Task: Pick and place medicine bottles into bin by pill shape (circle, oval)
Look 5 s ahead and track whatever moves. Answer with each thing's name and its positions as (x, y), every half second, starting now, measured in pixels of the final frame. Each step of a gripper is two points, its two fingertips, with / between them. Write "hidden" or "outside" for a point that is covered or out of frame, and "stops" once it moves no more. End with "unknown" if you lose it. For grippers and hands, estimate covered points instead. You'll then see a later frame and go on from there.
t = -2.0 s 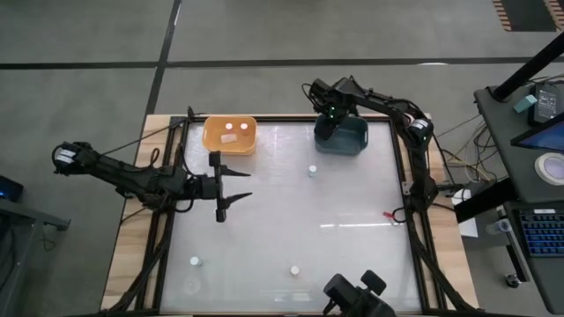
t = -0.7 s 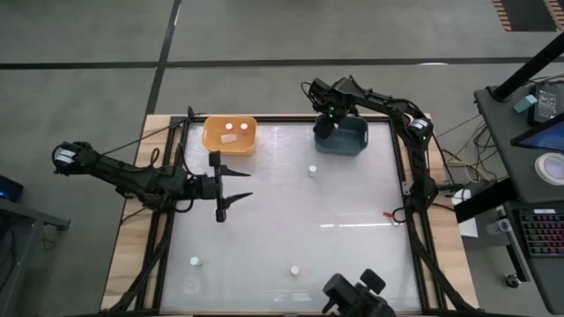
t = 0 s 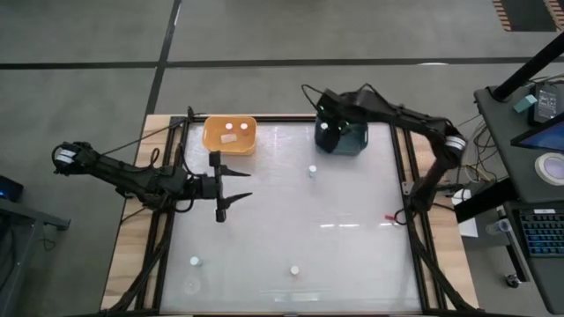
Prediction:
robot's left gripper: (251, 175)/(252, 191) (251, 175)/(252, 191) (262, 178)/(263, 194) (280, 168)/(283, 183) (297, 161)/(302, 172) (311, 166)/(315, 177) (313, 162)/(317, 173) (316, 163)/(320, 174) (313, 160)/(317, 170) (312, 163)/(317, 173) (313, 164)/(316, 171)
robot's right gripper: (328, 136)/(334, 129) (328, 161)/(332, 153) (327, 178)/(327, 168) (343, 183)/(342, 173) (349, 181)/(348, 171) stops

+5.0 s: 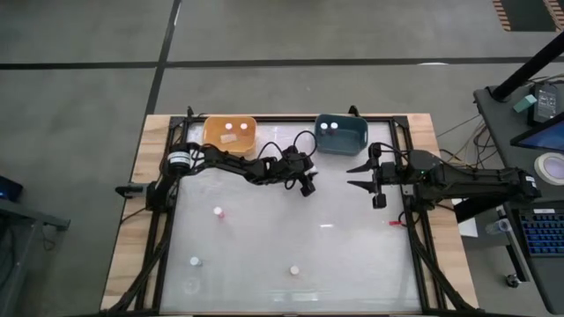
white-capped bottle with green pills: (312, 171) (310, 166) hidden hidden hidden hidden hidden (244, 137) stops
robot's left gripper: (313, 164)/(316, 171) (311, 160)/(313, 165) (269, 135)/(273, 139) (241, 125)/(245, 128) (243, 129)/(247, 131) (242, 130)/(248, 133) (236, 127)/(244, 131) (256, 148)/(262, 154) (261, 183)/(262, 193) (255, 181)/(256, 192) (255, 191)/(256, 201)
robot's right gripper: (348, 181)/(347, 173) (348, 181)/(347, 173) (348, 181)/(347, 173) (348, 180)/(347, 172) (348, 180)/(348, 172) (348, 180)/(348, 172) (348, 180)/(348, 172) (348, 180)/(347, 172) (346, 177)/(345, 170) (333, 189)/(331, 182) (328, 236)/(324, 229)

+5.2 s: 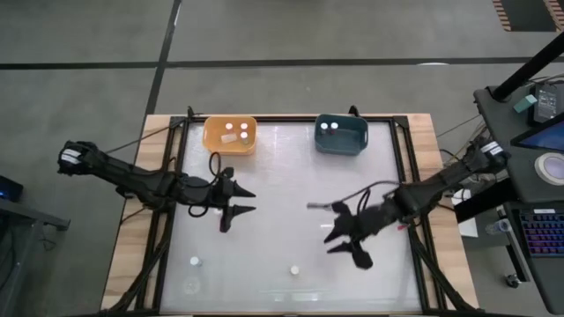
white-capped bottle with pink pills: (219, 213) hidden hidden hidden hidden hidden (245, 217) (271, 221) (277, 226) (282, 225) (287, 225)
robot's left gripper: (255, 197)/(255, 207) (246, 218)/(247, 226) (216, 206)/(222, 213) (216, 206)/(222, 213) (214, 205)/(222, 215) (216, 208)/(220, 213) (246, 213)/(249, 218) (268, 216)/(269, 223) (275, 222)/(275, 229) (276, 224)/(276, 231) (272, 218)/(271, 232)
robot's right gripper: (328, 253)/(325, 245) (326, 270)/(323, 262) (321, 267)/(318, 258) (321, 266)/(318, 258) (321, 266)/(318, 258) (321, 266)/(318, 258) (306, 242)/(306, 234) (288, 236)/(290, 220) (278, 238)/(279, 223) (277, 231)/(278, 225) (281, 230)/(281, 225)

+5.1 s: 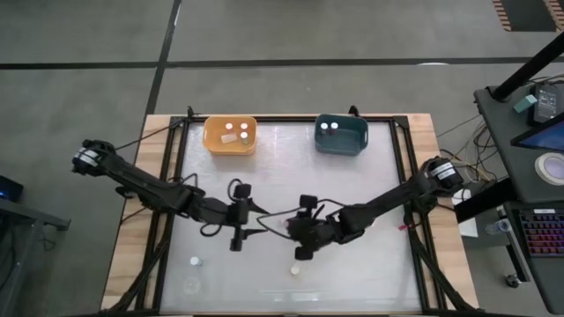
white-capped bottle with pink pills: (288, 225) hidden hidden hidden hidden hidden (354, 140) stops
robot's left gripper: (269, 214)/(268, 229) (258, 201)/(257, 216) (258, 194)/(258, 209) (258, 193)/(258, 209) (258, 192)/(258, 207) (257, 191)/(257, 206) (257, 191)/(257, 206) (258, 192)/(259, 207) (258, 191)/(259, 207) (256, 206)/(260, 213) (249, 244)/(256, 250)
robot's right gripper: (285, 227)/(286, 222) (317, 184)/(319, 181) (342, 138)/(346, 136) (350, 136)/(353, 134) (351, 136)/(355, 134) (348, 137)/(356, 134) (342, 135)/(350, 131) (330, 165)/(335, 160) (328, 184)/(327, 178) (338, 176)/(338, 171) (338, 177)/(338, 173)

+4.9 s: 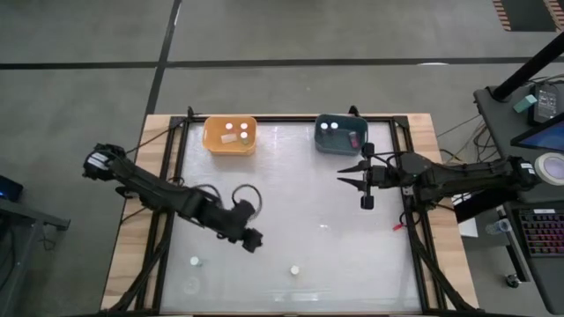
white-capped bottle with pale pills: (196, 262) (196, 262) hidden hidden hidden hidden hidden (282, 192) (299, 160) (323, 133) (327, 135)
robot's left gripper: (255, 240)/(261, 244) (222, 260)/(231, 265) (187, 261)/(200, 266) (186, 260)/(199, 266) (191, 263)/(200, 268) (192, 265)/(197, 268) (199, 264)/(204, 267) (252, 218)/(255, 222) (299, 149)/(302, 153) (317, 132)/(319, 136) (321, 136)/(324, 139)

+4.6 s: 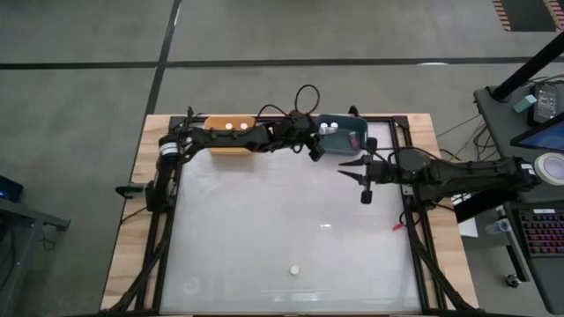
robot's left gripper: (320, 130)/(322, 134) (320, 136)/(323, 139) (319, 135)/(323, 140) (319, 134)/(323, 140) (320, 137)/(324, 144) (308, 192)/(308, 203) (300, 218)/(298, 228) (293, 224)/(292, 234) (280, 258)/(278, 269) (264, 273)/(263, 283) (261, 271)/(260, 282)
robot's right gripper: (339, 170)/(339, 165) (339, 170)/(339, 166) (339, 170)/(339, 166) (339, 170)/(339, 166) (339, 171)/(339, 166) (338, 172)/(338, 168) (332, 203)/(332, 200) (328, 228)/(327, 224) (321, 251)/(320, 247) (300, 269)/(299, 261) (297, 278)/(294, 263)

